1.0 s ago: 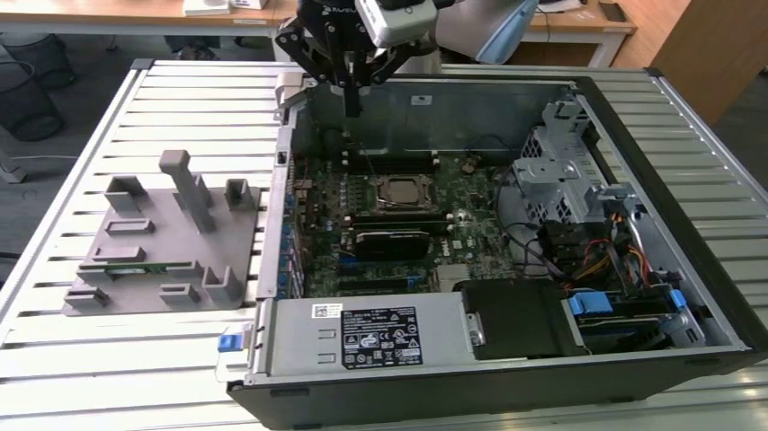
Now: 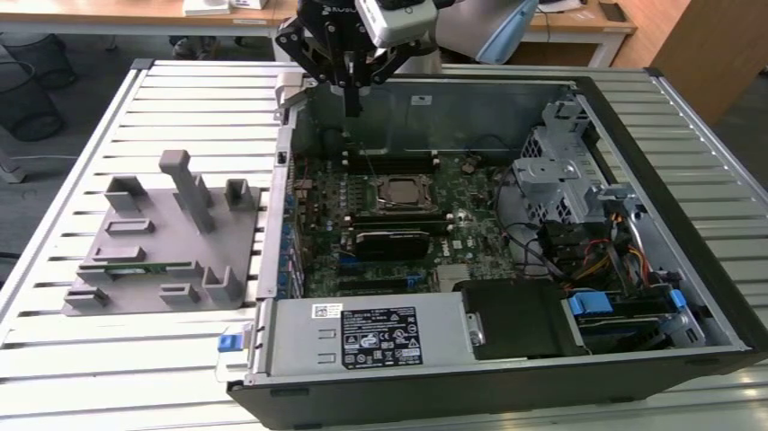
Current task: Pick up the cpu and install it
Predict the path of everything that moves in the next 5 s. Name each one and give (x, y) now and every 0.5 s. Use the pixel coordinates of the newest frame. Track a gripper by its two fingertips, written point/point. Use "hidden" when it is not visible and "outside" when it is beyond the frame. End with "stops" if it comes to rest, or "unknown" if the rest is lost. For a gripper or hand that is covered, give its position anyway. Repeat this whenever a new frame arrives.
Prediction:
gripper: (354, 117)/(353, 117) (354, 117)/(353, 117) (354, 113)/(353, 112) (354, 119)/(353, 119) (354, 124)/(353, 124) (354, 128)/(353, 128) stops

